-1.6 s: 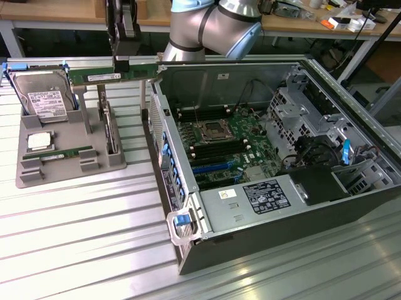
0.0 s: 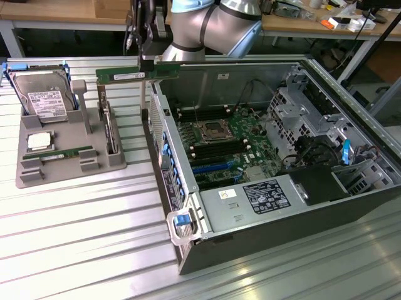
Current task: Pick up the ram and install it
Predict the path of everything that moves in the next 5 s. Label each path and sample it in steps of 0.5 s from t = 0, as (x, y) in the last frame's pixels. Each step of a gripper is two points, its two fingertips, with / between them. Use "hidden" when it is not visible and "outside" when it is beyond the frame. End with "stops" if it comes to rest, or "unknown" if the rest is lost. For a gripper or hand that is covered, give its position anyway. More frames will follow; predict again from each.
green RAM stick: (138, 74) (147, 73) (156, 73) (162, 73) (168, 73) (174, 72) (180, 72) (186, 72) (193, 72) (199, 71) (205, 71)
gripper: (145, 67)/(145, 68) (154, 67)/(154, 68) (162, 67)/(162, 68) (169, 66)/(169, 67) (174, 66)/(174, 67) (180, 66)/(180, 67) (185, 66)/(185, 67) (191, 66)/(191, 67) (195, 66)/(196, 66) (200, 65)/(201, 66) (209, 65)/(209, 66)

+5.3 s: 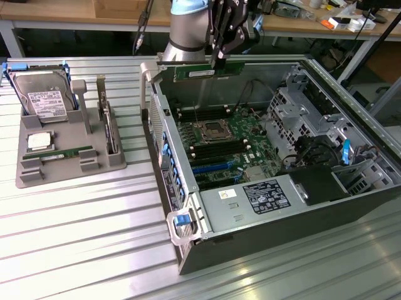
green RAM stick: (210, 71) (219, 71) (227, 71) (234, 71) (242, 70) (249, 70) (257, 70) (262, 70) (262, 71) (261, 72) (260, 76)
gripper: (214, 65)/(215, 66) (223, 65)/(223, 66) (232, 65)/(233, 65) (241, 64)/(241, 65) (251, 64)/(251, 65) (264, 64)/(264, 65) (268, 64)/(268, 65) (268, 64)/(268, 65) (268, 64)/(268, 65) (267, 66)/(267, 67) (265, 70)/(266, 71)

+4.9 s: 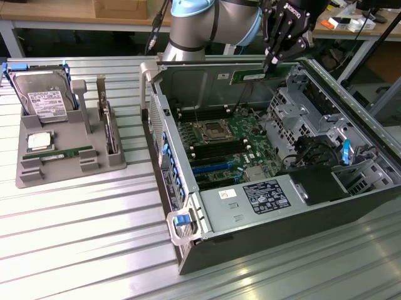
green RAM stick: (260, 75) (259, 78) (258, 81) (257, 83) (257, 85) (256, 86) (256, 88) (255, 90) (254, 92) (253, 94) (252, 95)
gripper: (266, 69)/(266, 70) (264, 73)/(265, 73) (263, 75)/(264, 76) (262, 77)/(263, 78) (261, 80)/(262, 80) (261, 81)/(261, 82) (260, 83)/(261, 83) (259, 85)/(260, 86) (258, 87)/(259, 88) (257, 89)/(258, 90) (257, 91)/(257, 91)

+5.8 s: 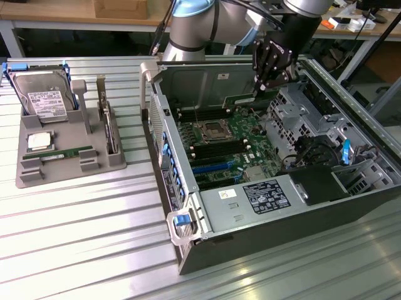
green RAM stick: (251, 98) (251, 99) (251, 100) (250, 102) (249, 104) (248, 106) (246, 108) (245, 111) (243, 115) (240, 120) (237, 125)
gripper: (255, 93)/(256, 94) (255, 94)/(256, 95) (255, 95)/(255, 96) (254, 98)/(254, 99) (253, 99)/(254, 100) (252, 101)/(252, 101) (251, 103)/(251, 104) (249, 106)/(250, 107) (248, 109)/(248, 110) (244, 115)/(244, 116) (242, 120)/(242, 120)

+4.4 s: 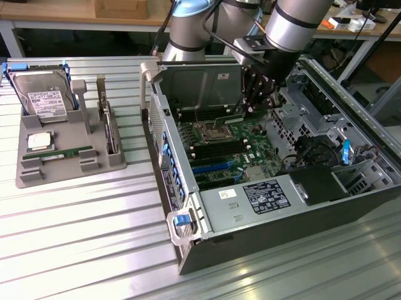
green RAM stick: (241, 119) (237, 124) (234, 129) (232, 133) (229, 137) (226, 141) (223, 146) stops
gripper: (245, 113)/(245, 114) (242, 119)/(243, 119) (238, 124)/(239, 124) (234, 129)/(234, 129) (232, 135)/(233, 135) (232, 138)/(232, 139) (228, 141)/(229, 142) stops

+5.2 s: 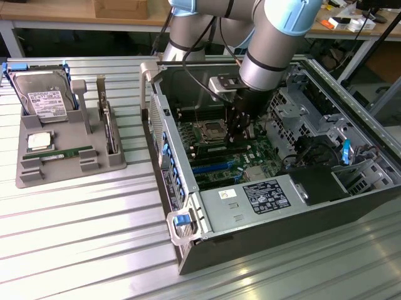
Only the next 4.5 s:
gripper: (228, 143)/(228, 144) (227, 143)/(227, 144) (226, 144)/(227, 144) (226, 143)/(227, 145) (226, 140)/(228, 146) (228, 137)/(229, 139) (243, 136)/(243, 136) (259, 132)/(259, 132) (263, 127)/(263, 127) (260, 127)/(260, 128)

